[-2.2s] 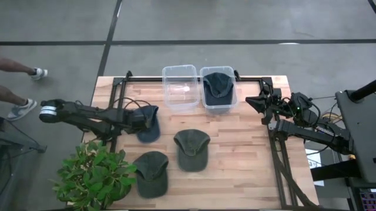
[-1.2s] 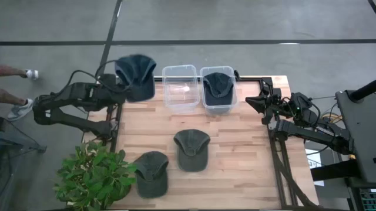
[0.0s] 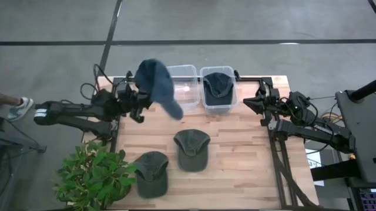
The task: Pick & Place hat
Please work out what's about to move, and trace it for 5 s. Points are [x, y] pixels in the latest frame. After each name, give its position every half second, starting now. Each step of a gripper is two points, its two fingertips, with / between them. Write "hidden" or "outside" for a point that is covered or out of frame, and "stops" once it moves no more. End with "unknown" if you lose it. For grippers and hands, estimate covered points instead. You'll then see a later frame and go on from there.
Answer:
blue baseball cap: [157, 88] [142, 105] [168, 91] [193, 77] [219, 63] [217, 61] [215, 60] [215, 59] [216, 61] [217, 69] [218, 76]
robot's left gripper: [156, 89]/[156, 89] [146, 98]/[145, 98] [179, 84]/[179, 84] [199, 75]/[199, 75] [202, 70]/[202, 70] [200, 69]/[200, 69] [200, 68]/[200, 68] [199, 69]/[201, 71] [187, 66]/[194, 71] [165, 68]/[173, 73] [149, 80]/[157, 83]
robot's right gripper: [244, 101]/[243, 100] [241, 102]/[241, 101] [239, 102]/[239, 101] [243, 97]/[243, 96] [237, 88]/[239, 82] [227, 79]/[230, 72] [222, 70]/[223, 68] [226, 66]/[226, 66] [227, 68]/[227, 68] [231, 71]/[231, 71] [227, 79]/[227, 79]

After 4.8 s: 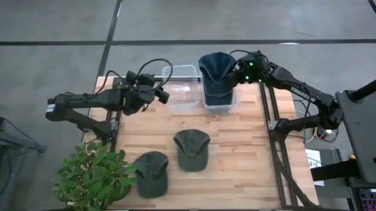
blue baseball cap: [217, 74] [218, 79] [217, 86] [217, 89] stops
robot's left gripper: [154, 75]/[162, 79] [147, 81]/[155, 85] [147, 81]/[155, 85] [147, 81]/[155, 85] [148, 80]/[156, 84] [151, 83]/[159, 86] [158, 89]/[164, 94] [164, 98]/[169, 103] [170, 115]/[175, 119] [170, 131]/[176, 133] [178, 143]/[184, 145]
robot's right gripper: [227, 77]/[227, 77] [228, 81]/[228, 81] [224, 85]/[226, 84] [229, 85]/[232, 85] [227, 81]/[227, 80] [223, 89]/[223, 89] [233, 80]/[233, 80] [247, 102]/[247, 102] [244, 108]/[244, 108] stops

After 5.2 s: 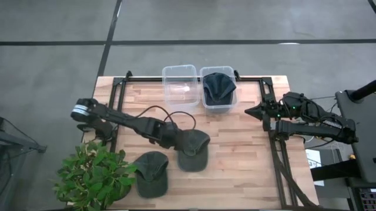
dark green baseball cap: [192, 150] [192, 150] [192, 150] [193, 134] [194, 115] [196, 96] [183, 72] [179, 76] [182, 81] [182, 83] [182, 85]
robot's left gripper: [175, 145]/[181, 147] [177, 149]/[184, 151] [179, 151]/[185, 152] [184, 148]/[184, 148] [184, 118]/[184, 118] [177, 103]/[177, 103] [172, 78]/[172, 78] [169, 78]/[169, 78] [171, 82]/[171, 82] stops

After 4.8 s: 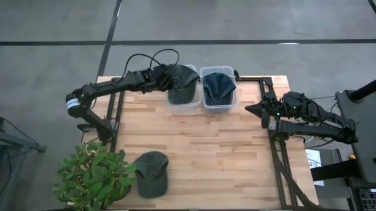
dark green baseball cap: [182, 84] [182, 85] [182, 87] [181, 92] stops
robot's left gripper: [171, 83]/[172, 83] [170, 83]/[173, 83] [167, 85]/[172, 85] [165, 76]/[170, 76] [181, 114]/[183, 116] [163, 133]/[168, 134] [145, 156]/[152, 156] [136, 166]/[143, 166] [136, 169]/[142, 169] [134, 173]/[140, 173] [131, 177]/[138, 177]

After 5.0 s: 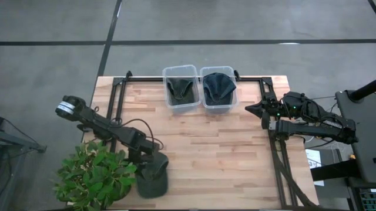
dark green baseball cap: [151, 174] [151, 174] [155, 173] [160, 172] [172, 146] [178, 124] [173, 119] [164, 113] [169, 92] [174, 86] [178, 79]
robot's left gripper: [131, 177]/[138, 177] [135, 179]/[141, 178] [139, 176]/[145, 176] [147, 174]/[147, 174] [163, 153]/[163, 153] [171, 130]/[171, 130] [170, 123]/[170, 123] [160, 120]/[159, 120] [165, 103]/[165, 103] [166, 97]/[166, 97] [167, 94]/[167, 94]

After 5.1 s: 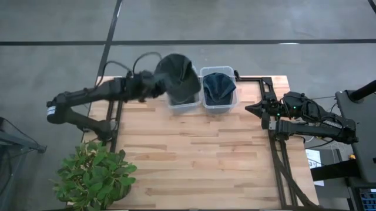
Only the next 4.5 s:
dark green baseball cap: [179, 77] [183, 81] [180, 80] [181, 84] [182, 86] stops
robot's left gripper: [167, 88]/[167, 88] [172, 86]/[172, 86] [169, 84]/[169, 84] [171, 88]/[171, 88] [171, 89]/[173, 89] [171, 90]/[172, 90] [173, 87]/[174, 87] [171, 88]/[176, 87] [173, 71]/[178, 70] [177, 82]/[182, 81]

